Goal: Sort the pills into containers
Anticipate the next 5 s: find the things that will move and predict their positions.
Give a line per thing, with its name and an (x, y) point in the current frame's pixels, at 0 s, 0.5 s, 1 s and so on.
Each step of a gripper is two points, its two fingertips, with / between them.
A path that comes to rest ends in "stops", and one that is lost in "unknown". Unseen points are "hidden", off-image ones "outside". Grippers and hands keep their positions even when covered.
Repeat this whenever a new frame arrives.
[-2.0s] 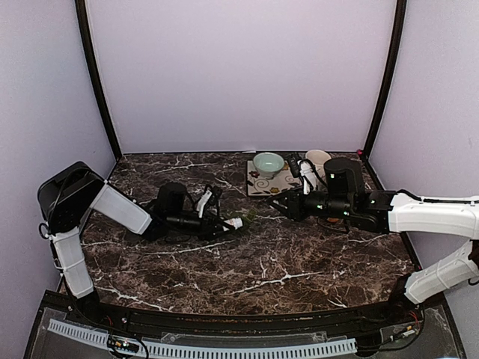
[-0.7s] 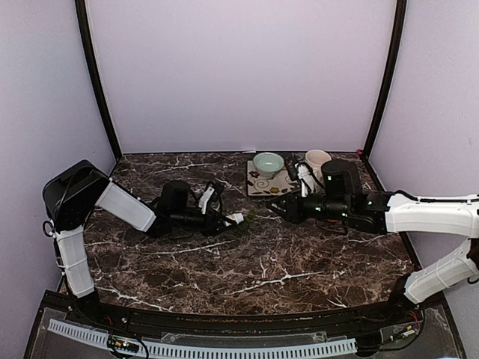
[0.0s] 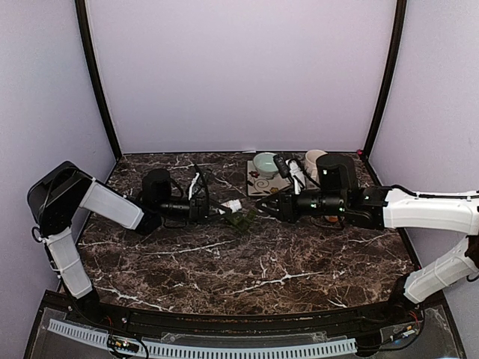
small white pill bottle: (231, 206) (230, 203) (228, 200) (227, 201) (227, 202) (226, 202) (225, 202) (224, 201) (223, 201) (222, 199) (219, 198)
robot's left gripper: (230, 211)/(230, 213) (229, 206)/(226, 207) (228, 206)/(224, 206) (227, 206)/(224, 207) (228, 208)/(224, 209) (228, 209)/(224, 210) (226, 208)/(222, 208) (226, 207)/(221, 208) (226, 207)/(222, 207) (227, 208)/(223, 209) (224, 202)/(223, 206)
robot's right gripper: (257, 205)/(262, 202) (251, 205)/(255, 201) (243, 199)/(248, 196) (238, 198)/(242, 195) (235, 198)/(240, 194) (233, 199)/(238, 196) (231, 197)/(235, 194) (229, 198)/(233, 195) (227, 198)/(232, 194) (225, 197)/(231, 195) (221, 191)/(227, 190)

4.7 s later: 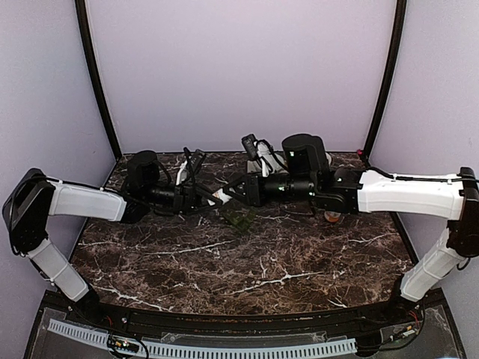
small white pill bottle: (220, 197) (219, 199) (217, 202) (216, 200) (215, 187) (216, 175) (223, 181) (233, 200) stops
robot's left gripper: (225, 203)/(222, 205) (222, 199)/(223, 204) (218, 202)/(223, 210) (212, 198)/(219, 207) (213, 186)/(221, 195) (207, 174)/(215, 182) (232, 190)/(232, 196) (234, 206)/(231, 210) stops
robot's right gripper: (223, 191)/(229, 189) (220, 188)/(227, 189) (219, 195)/(226, 197) (218, 196)/(224, 200) (214, 190)/(228, 198) (229, 187)/(246, 191) (238, 188)/(254, 181) (238, 183)/(251, 176) (234, 192)/(245, 185) (234, 195)/(240, 191) (232, 195)/(237, 193)

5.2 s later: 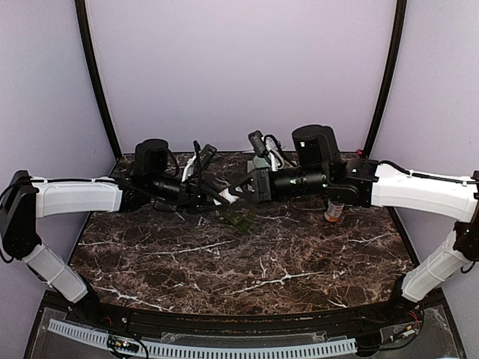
small white pill bottle: (228, 196) (231, 195) (228, 195) (229, 193) (228, 190) (232, 201) (251, 202) (265, 203) hidden hidden (341, 188)
robot's left gripper: (231, 202)/(229, 206) (232, 198)/(235, 205) (228, 194)/(234, 203) (223, 189)/(231, 199) (221, 185)/(229, 195) (226, 181)/(241, 200) (218, 176)/(236, 196) (204, 175)/(221, 187) (211, 187)/(226, 196) (213, 188)/(228, 196) (214, 190)/(228, 198)
robot's right gripper: (229, 191)/(235, 190) (232, 189)/(239, 191) (231, 188)/(237, 191) (228, 186)/(234, 190) (226, 182)/(232, 187) (229, 196)/(235, 200) (239, 197)/(246, 200) (270, 191)/(279, 191) (306, 185)/(315, 184) (335, 176)/(343, 175) (344, 175)/(353, 175)

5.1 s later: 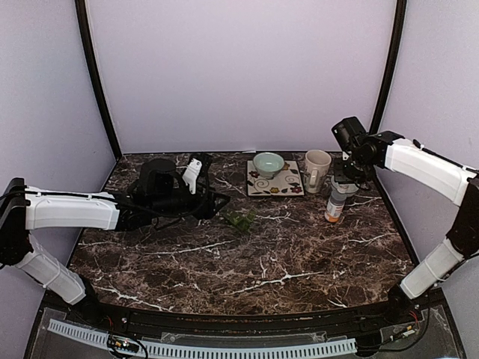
robot's left gripper: (215, 191)/(229, 198) (216, 192)/(230, 200) (216, 194)/(230, 201) (216, 193)/(230, 201) (216, 194)/(230, 201) (216, 194)/(230, 201) (216, 194)/(230, 201) (216, 194)/(230, 201) (214, 195)/(227, 200) (217, 208)/(227, 209) (222, 216)/(228, 215)
robot's right gripper: (342, 176)/(350, 176) (340, 179)/(348, 179) (338, 180)/(346, 180) (339, 181)/(347, 181) (339, 181)/(347, 181) (338, 181)/(348, 181) (337, 182)/(351, 182) (336, 181)/(352, 181) (326, 162)/(345, 161) (294, 173)/(304, 172) (273, 203)/(277, 203)

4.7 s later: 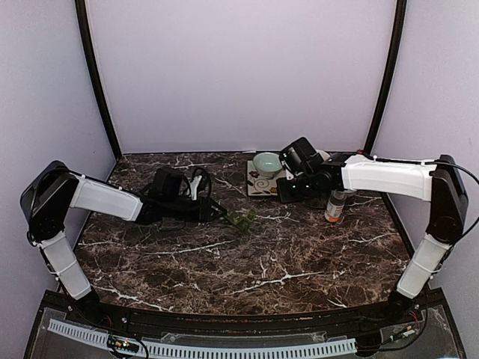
robot's left gripper: (218, 214)/(226, 213) (221, 215)/(227, 214) (222, 219)/(228, 217) (224, 220)/(229, 218) (224, 221)/(231, 218) (225, 223)/(232, 220) (226, 221)/(233, 218) (227, 222)/(234, 219) (227, 222)/(234, 219) (229, 221)/(236, 218) (232, 222)/(239, 221)
robot's right gripper: (280, 195)/(285, 194) (269, 207)/(272, 207) (266, 213)/(269, 213) (264, 214)/(266, 214) (260, 213)/(263, 213) (257, 213)/(260, 213) (254, 213)/(256, 213) (254, 214)/(257, 214) (256, 212)/(266, 212) (254, 218)/(265, 219) (252, 220)/(262, 221)

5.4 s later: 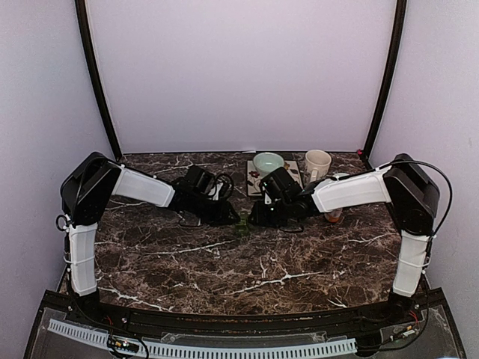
green pill organizer: (242, 224) (241, 224) (241, 224) (240, 224) (240, 224) (238, 224) (237, 224) (236, 224) (236, 225) (234, 227) (233, 228)
robot's left gripper: (232, 223)/(239, 221) (232, 222)/(239, 221) (233, 222)/(239, 221) (233, 222)/(239, 221) (234, 222)/(240, 221) (233, 222)/(238, 221) (229, 223)/(236, 221) (226, 225)/(234, 223) (225, 226)/(233, 224) stops
robot's right gripper: (249, 220)/(259, 221) (244, 222)/(254, 224) (241, 227)/(252, 229) (239, 228)/(249, 231) (235, 229)/(246, 232) (232, 227)/(241, 232) (233, 227)/(242, 231) (242, 226)/(252, 230) (247, 227)/(258, 230) (244, 226)/(255, 229) (236, 219)/(245, 223)

